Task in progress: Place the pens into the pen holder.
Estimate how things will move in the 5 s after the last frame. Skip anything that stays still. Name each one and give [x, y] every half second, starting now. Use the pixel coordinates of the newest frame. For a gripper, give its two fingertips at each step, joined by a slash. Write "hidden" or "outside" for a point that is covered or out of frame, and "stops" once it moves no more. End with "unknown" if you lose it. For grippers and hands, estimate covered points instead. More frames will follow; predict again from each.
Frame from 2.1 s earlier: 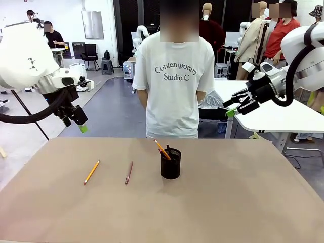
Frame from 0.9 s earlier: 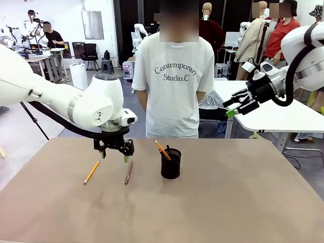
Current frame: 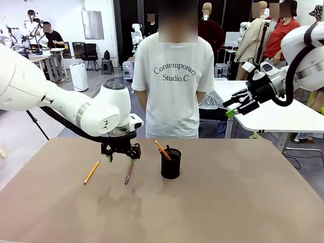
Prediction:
dark pink pen: [129, 173] [129, 173] [129, 173] [129, 173] [129, 173] [128, 173] [130, 169] [132, 151] [136, 139] [138, 136] [145, 123]
robot's left gripper: [133, 164]/[113, 161] [134, 167]/[115, 164] [139, 166]/[120, 164] [139, 166]/[122, 165] [135, 165]/[127, 164] [133, 165]/[130, 164] [136, 163]/[134, 163] [138, 139]/[136, 140] [141, 125]/[140, 125] [144, 126]/[143, 127] [150, 107]/[149, 108]

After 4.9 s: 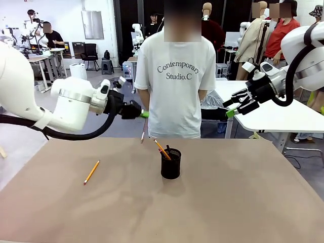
dark pink pen: [145, 128] [147, 101] [161, 107] [167, 118] [170, 123] [174, 129] [175, 137] [172, 149] [170, 159] stops
robot's left gripper: [149, 115]/[148, 116] [147, 86]/[147, 87] [163, 91]/[163, 90] [169, 105]/[169, 105] [170, 107]/[170, 107] [178, 116]/[177, 115] [178, 120]/[178, 119] [179, 123]/[175, 117] [177, 124]/[171, 114] [177, 125]/[171, 114] [167, 118]/[163, 108]

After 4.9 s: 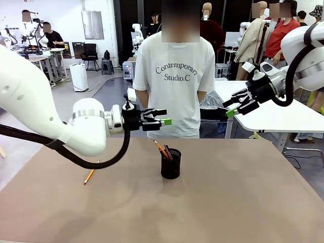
robot's left gripper: [171, 121]/[167, 111] [146, 111]/[144, 102] [121, 116]/[117, 108] [116, 119]/[112, 111] [110, 130]/[101, 119] [90, 152]/[77, 140] [94, 161]/[77, 151] [100, 164]/[81, 158] [99, 165]/[81, 158] [99, 166]/[81, 160] [106, 164]/[88, 160]

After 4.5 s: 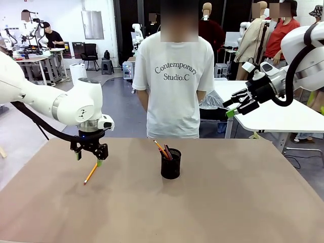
yellow pencil: [92, 172] [92, 172] [92, 172] [92, 172] [92, 172] [92, 172] [91, 172] [91, 171] [93, 157] [102, 139] [105, 132]
robot's left gripper: [99, 166]/[81, 160] [106, 164]/[88, 160] [107, 165]/[89, 162] [108, 163]/[91, 161] [108, 164]/[91, 162] [105, 165]/[94, 163] [99, 165]/[97, 164] [98, 164]/[97, 164] [102, 149]/[101, 150] [113, 127]/[112, 128] [109, 113]/[109, 112]

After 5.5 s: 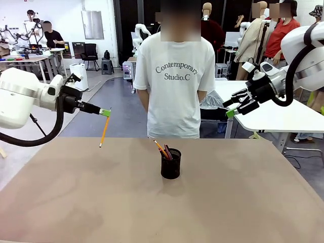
yellow pencil: [105, 128] [119, 119] [139, 115] [157, 123] [172, 130] [170, 130] [171, 131] [174, 134] [169, 150] [167, 157] [167, 157]
robot's left gripper: [110, 115]/[110, 115] [124, 100]/[124, 99] [140, 104]/[141, 103] [163, 112]/[164, 111] [174, 117]/[174, 116] [171, 118]/[171, 116] [174, 120]/[174, 119] [176, 124]/[176, 122] [175, 128]/[175, 119] [172, 130]/[172, 116] [172, 130]/[173, 116]

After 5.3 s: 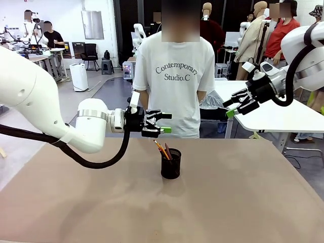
robot's left gripper: [172, 130]/[173, 116] [157, 133]/[160, 120] [133, 128]/[138, 114] [116, 119]/[120, 106] [110, 117]/[114, 104] [106, 116]/[109, 104] [100, 117]/[103, 106] [98, 119]/[102, 109] stops

